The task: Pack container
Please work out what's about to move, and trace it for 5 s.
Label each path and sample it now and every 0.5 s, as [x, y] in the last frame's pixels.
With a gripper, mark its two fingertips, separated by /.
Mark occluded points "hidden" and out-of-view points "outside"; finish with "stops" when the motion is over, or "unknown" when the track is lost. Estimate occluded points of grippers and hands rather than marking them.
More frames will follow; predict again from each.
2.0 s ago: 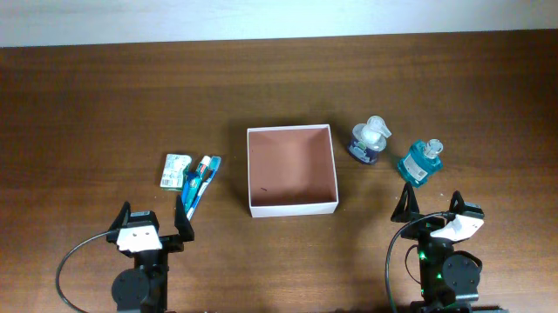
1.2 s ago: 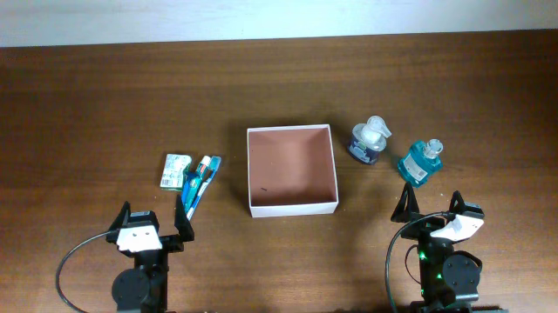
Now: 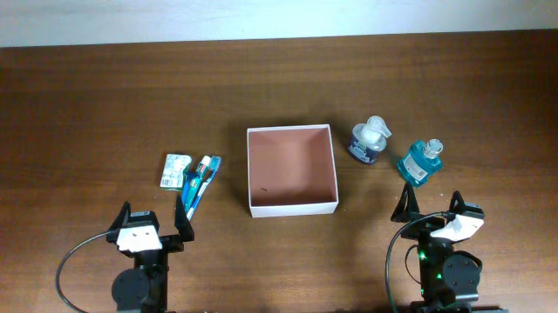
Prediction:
robot's right gripper: [409, 184]/[450, 193] [409, 184]/[450, 193] [409, 184]/[450, 193] [409, 184]/[450, 193] [406, 184]/[447, 192] [437, 167]/[494, 175] [420, 149]/[474, 146] [427, 154]/[463, 154] [424, 153]/[450, 151] [417, 152]/[441, 150] [419, 154]/[436, 152]

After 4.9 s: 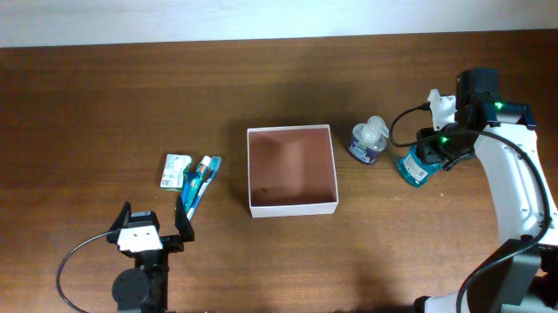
teal mouthwash bottle: [420, 163] [420, 163] [425, 163] [415, 162] [395, 162] [336, 150] [317, 152] [320, 146] [323, 142] [319, 147] [320, 147]
robot's right gripper: [418, 154]/[437, 151] [420, 152]/[433, 150] [425, 147]/[435, 146] [430, 153]/[440, 154] [401, 149]/[410, 150] [340, 142]/[350, 142] [313, 143]/[323, 142] [309, 137]/[319, 136] [320, 129]/[327, 130] [313, 135]/[321, 135] [315, 134]/[322, 135]

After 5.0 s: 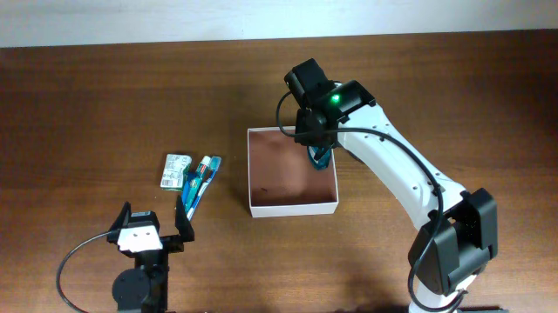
robot's right gripper: [315, 134]/[322, 135] [320, 134]/[327, 135] [311, 132]/[339, 134] [354, 107]/[393, 104] [377, 118]/[406, 108] [371, 128]/[397, 115] [367, 134]/[391, 122] [367, 134]/[388, 125] [368, 135]/[384, 127] stops

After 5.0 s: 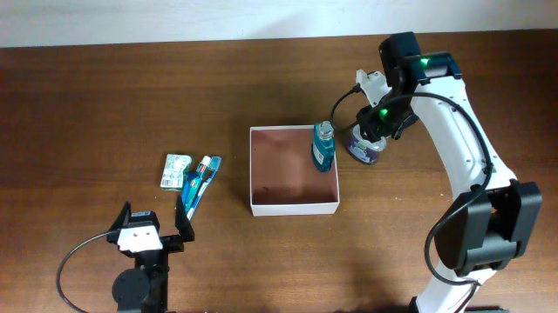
blue soap pump bottle: [369, 142] [369, 142] [369, 142] [369, 142] [371, 143] [385, 150] [391, 161] [354, 167] [329, 174] [327, 174] [323, 171]
robot's right gripper: [364, 136]/[383, 127] [363, 135]/[382, 126] [364, 138]/[381, 130] [367, 136]/[380, 130] [372, 136]/[381, 132] [386, 138]/[396, 136] [394, 148]/[406, 148] [351, 158]/[363, 158] [325, 162]/[338, 162] [322, 158]/[334, 159] [317, 152]/[329, 154]

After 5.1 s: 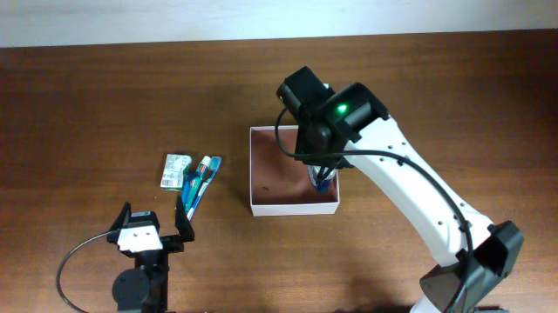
robot's left gripper: [131, 203]/[178, 198] [131, 203]/[178, 198] [131, 203]/[178, 198] [131, 203]/[178, 198] [131, 203]/[178, 198] [131, 203]/[178, 198] [131, 203]/[178, 198] [141, 200]/[188, 198] [150, 188]/[198, 196] [169, 189]/[208, 192] [186, 188]/[197, 189]
robot's right gripper: [316, 154]/[328, 156] [315, 161]/[326, 163] [315, 167]/[327, 169] [315, 169]/[334, 171] [310, 149]/[331, 150] [406, 136]/[445, 141] [425, 135]/[482, 148] stops

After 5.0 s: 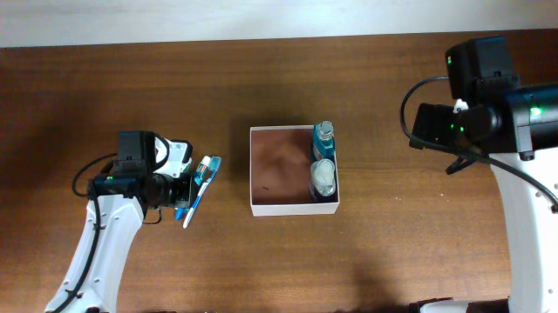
blue razor: [185, 195] [185, 195] [185, 195] [185, 195] [185, 195] [185, 195] [185, 193] [183, 184] [200, 178] [229, 174] [258, 170]
green and white packet: [175, 172] [175, 172] [175, 172] [175, 172] [175, 172] [174, 172] [173, 172] hidden hidden hidden [161, 173]
robot's left gripper: [186, 188]/[197, 189] [180, 186]/[203, 186] [173, 190]/[190, 188] [179, 194]/[193, 192] [180, 192]/[192, 191] [181, 193]/[192, 192] [185, 193]/[188, 193] [184, 191]/[186, 191] [211, 158]/[213, 158] [262, 161]/[264, 160] [268, 156]/[270, 156]

